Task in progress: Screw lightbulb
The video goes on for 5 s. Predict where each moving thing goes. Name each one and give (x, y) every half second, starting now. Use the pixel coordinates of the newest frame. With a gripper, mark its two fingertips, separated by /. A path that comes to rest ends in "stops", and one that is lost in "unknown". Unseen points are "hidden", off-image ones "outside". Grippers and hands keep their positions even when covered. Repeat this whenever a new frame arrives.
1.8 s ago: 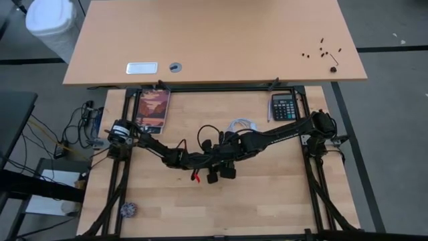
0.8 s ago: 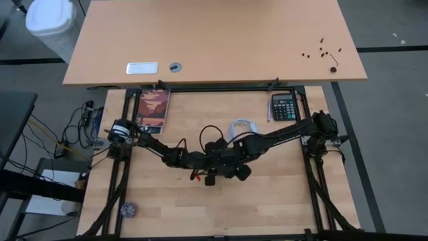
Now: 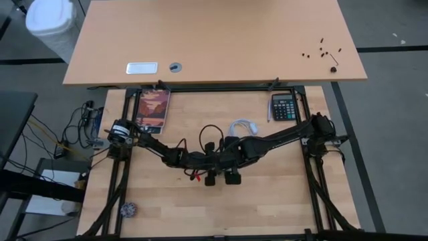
robot's right gripper: (226, 172)/(226, 154) (224, 170)/(223, 156) (226, 170)/(221, 158) (230, 166)/(219, 160) (227, 174)/(224, 157) (222, 171)/(225, 155) (224, 170)/(222, 158) (229, 165)/(218, 158) (233, 165)/(224, 154) (239, 167)/(232, 154) (243, 168)/(236, 155)

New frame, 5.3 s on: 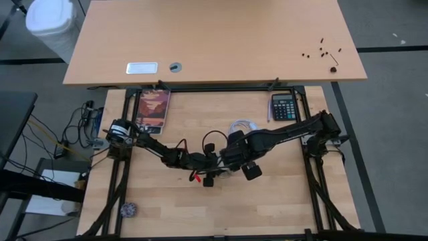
robot's right gripper: (243, 166)/(237, 152) (248, 165)/(245, 151) (233, 170)/(236, 156) (223, 166)/(227, 153) (232, 155)/(238, 143) (229, 168)/(231, 154) (222, 164)/(226, 151) (233, 152)/(241, 141) (226, 166)/(229, 153) (226, 157)/(231, 144) (229, 162)/(232, 149)

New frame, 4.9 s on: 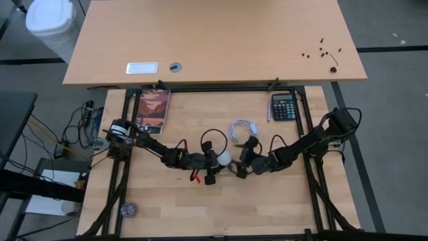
robot's right gripper: (229, 157)/(234, 144) (224, 166)/(227, 152) (222, 162)/(225, 149) (230, 152)/(237, 141) (226, 165)/(229, 152) (223, 161)/(226, 148) (231, 150)/(237, 138) (226, 163)/(228, 150) (219, 162)/(221, 149) (226, 159)/(229, 146) (223, 163)/(226, 150)

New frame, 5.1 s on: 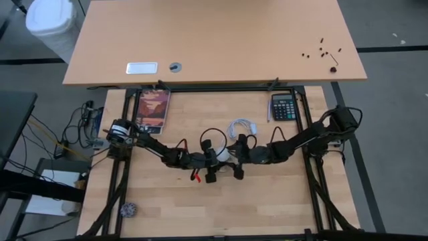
white lightbulb: (223, 155) (223, 155) (224, 155) (230, 155) (247, 153) (260, 154) (261, 155) (260, 156) (264, 155) (270, 153) (271, 153)
robot's left gripper: (224, 156)/(226, 164) (224, 156)/(226, 164) (224, 152)/(226, 166) (220, 149)/(222, 162) (218, 148)/(221, 161) (219, 145)/(222, 159) (220, 148)/(222, 162) (220, 150)/(223, 165) (197, 156)/(194, 174) (184, 161)/(179, 177) (181, 163)/(176, 178)
robot's right gripper: (221, 162)/(224, 149) (218, 161)/(219, 153) (218, 161)/(219, 153) (220, 160)/(221, 153) (245, 160)/(248, 154) (258, 165)/(262, 161) (259, 167)/(264, 160) (258, 164)/(265, 154) (263, 168)/(263, 153) (267, 176)/(263, 161) (270, 181)/(265, 167)

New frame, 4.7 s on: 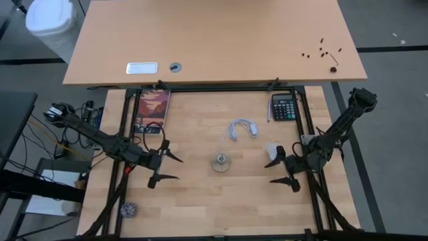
white lightbulb: (272, 153) (271, 153) (265, 155) (261, 157) (260, 158) (263, 156) (267, 154) (272, 153) (267, 154) (262, 156) (260, 157)
robot's left gripper: (183, 162)/(178, 178) (180, 162)/(176, 177) (180, 160)/(177, 174) (175, 158)/(172, 172) (170, 151)/(167, 165) (168, 138)/(166, 152) (166, 123)/(168, 135) (163, 117)/(168, 128) stops
robot's right gripper: (270, 182)/(265, 167) (270, 181)/(265, 167) (271, 180)/(265, 166) (272, 178)/(267, 165) (274, 177)/(268, 163) (269, 157)/(266, 144) (268, 133)/(270, 123) (269, 123)/(273, 114) stops

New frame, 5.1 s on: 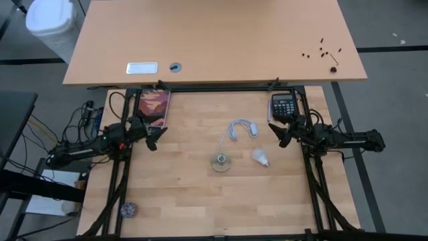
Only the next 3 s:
white lightbulb: (260, 157) (263, 155) (266, 154) (269, 153) (266, 154) (263, 156) (260, 157)

